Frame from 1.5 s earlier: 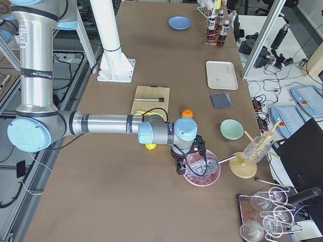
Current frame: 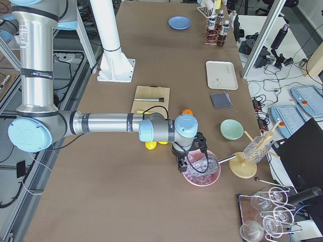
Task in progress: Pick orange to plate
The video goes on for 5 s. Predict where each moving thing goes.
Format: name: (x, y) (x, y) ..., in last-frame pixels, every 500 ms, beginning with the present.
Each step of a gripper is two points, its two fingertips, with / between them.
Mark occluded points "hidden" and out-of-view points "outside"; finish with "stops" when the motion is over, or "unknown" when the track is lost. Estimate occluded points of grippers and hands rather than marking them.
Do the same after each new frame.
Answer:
left gripper: outside outside outside outside outside outside (178, 10)/(178, 8) (178, 13)/(178, 11) (179, 17)/(179, 14) stops
right gripper: (183, 172)/(181, 165) (182, 173)/(180, 166) (181, 173)/(179, 166) (179, 172)/(177, 165) (178, 170)/(176, 163) (176, 169)/(175, 162) (176, 169)/(175, 162) (177, 168)/(175, 161) (177, 167)/(176, 160) (179, 165)/(176, 158) (180, 163)/(178, 156)

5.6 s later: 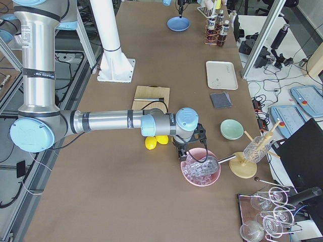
orange: hidden hidden hidden (187, 115) (187, 115) (187, 115) (189, 108) (188, 97) (182, 83) (177, 68) (174, 64)
blue plate: (178, 24) (179, 35) (180, 45) (181, 56) (179, 59) (177, 62) (177, 65) stops
left gripper: (181, 19)/(181, 17) (180, 29)/(180, 27) (179, 39)/(179, 37) (179, 49)/(179, 47) (177, 52)/(177, 50) (175, 55)/(175, 53) (175, 55)/(175, 53) (177, 51)/(177, 48) (181, 43)/(181, 41) (185, 36)/(185, 33) (186, 32)/(186, 30)
right gripper: (183, 161)/(181, 154) (188, 147)/(186, 140) (193, 132)/(191, 126) (198, 118)/(196, 112) (195, 119)/(193, 113) (192, 120)/(190, 114) (192, 113)/(191, 107) (190, 102)/(189, 96) (183, 87)/(183, 81) (176, 71)/(177, 66) (173, 67)/(175, 62)

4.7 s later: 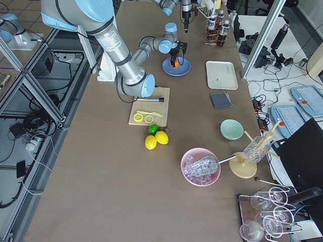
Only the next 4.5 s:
left gripper: (186, 33)/(186, 30) (186, 32)/(186, 30) (186, 30)/(186, 27) (187, 23)/(187, 21) (186, 18)/(186, 15) (182, 13)/(182, 10) (178, 8)/(178, 6) (179, 7)/(179, 5) stops
right gripper: (173, 66)/(175, 61) (172, 68)/(174, 63) (174, 73)/(176, 68) (182, 85)/(182, 80) (186, 108)/(185, 102) (185, 143)/(184, 136) (184, 178)/(182, 170) (187, 177)/(185, 169) stops

